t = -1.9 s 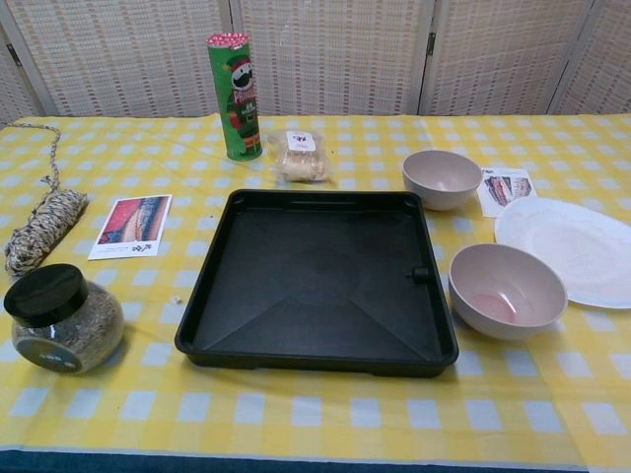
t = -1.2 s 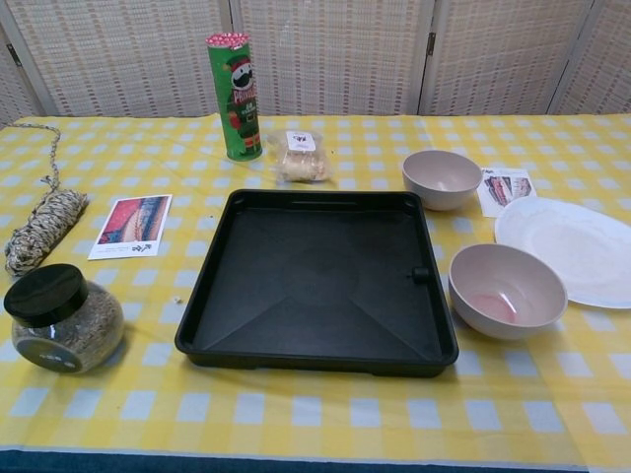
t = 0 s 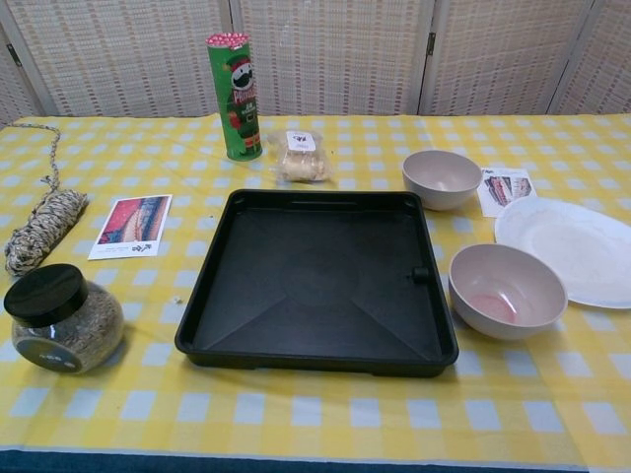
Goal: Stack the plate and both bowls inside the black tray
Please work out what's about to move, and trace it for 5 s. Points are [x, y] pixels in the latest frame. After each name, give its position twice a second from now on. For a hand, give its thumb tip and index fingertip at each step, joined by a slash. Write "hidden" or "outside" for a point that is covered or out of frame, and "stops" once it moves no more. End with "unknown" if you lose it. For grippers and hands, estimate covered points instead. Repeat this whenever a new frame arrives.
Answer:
white paper plate: [582, 252] [582, 252] [582, 252] [580, 244] [583, 211] [546, 170] [402, 203] [326, 243] [315, 264] [320, 274] [322, 284]
right robot hand: outside outside [629, 299]/[611, 261] [624, 287]/[612, 267] [629, 256]/[628, 233] [611, 224]/[613, 202] [474, 241]/[469, 221] [388, 268]/[381, 252] [379, 281]/[320, 222] [396, 283]/[316, 203] [438, 283]/[372, 205]

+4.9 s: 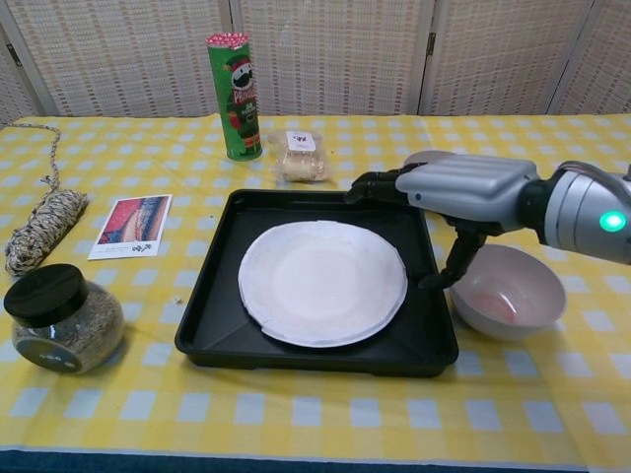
beige bowl with pink stain: [507, 291] [507, 291] [507, 291] [507, 291] [505, 290] [513, 250] [432, 233] [355, 233] [311, 252] [311, 258] [312, 258]
right robot hand: [419, 285]/[348, 201] [513, 275]/[467, 223] [552, 300]/[523, 262] [577, 320]/[562, 295] [559, 316]/[550, 304] [551, 281]/[549, 267] [472, 265]/[470, 252] [394, 262]/[392, 251] [351, 274]/[344, 264] [362, 270]/[331, 243] [439, 226]/[396, 182]

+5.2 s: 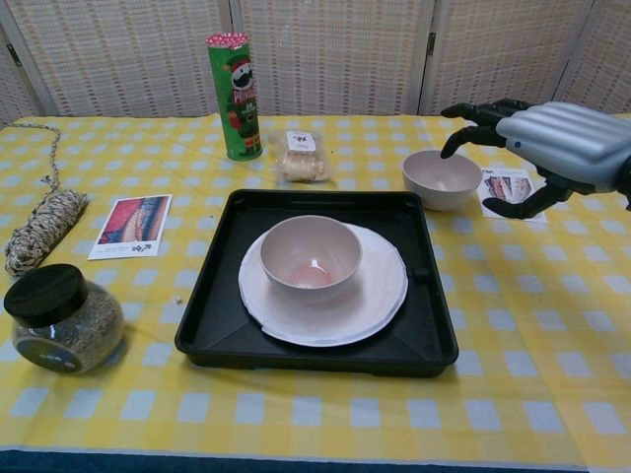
plain beige bowl: [442, 179] [442, 179] [442, 179] [437, 172] [423, 150] [385, 150] [322, 189] [308, 216] [309, 230] [310, 240] [312, 253]
right robot hand: [484, 202]/[444, 157] [500, 187]/[477, 165] [469, 199]/[452, 180] [451, 199]/[446, 185] [441, 184]/[443, 170] [408, 185]/[409, 170] [362, 223]/[358, 209] [347, 245]/[344, 234] [347, 260]/[344, 249] [348, 267]/[345, 257] [368, 265]/[320, 231]

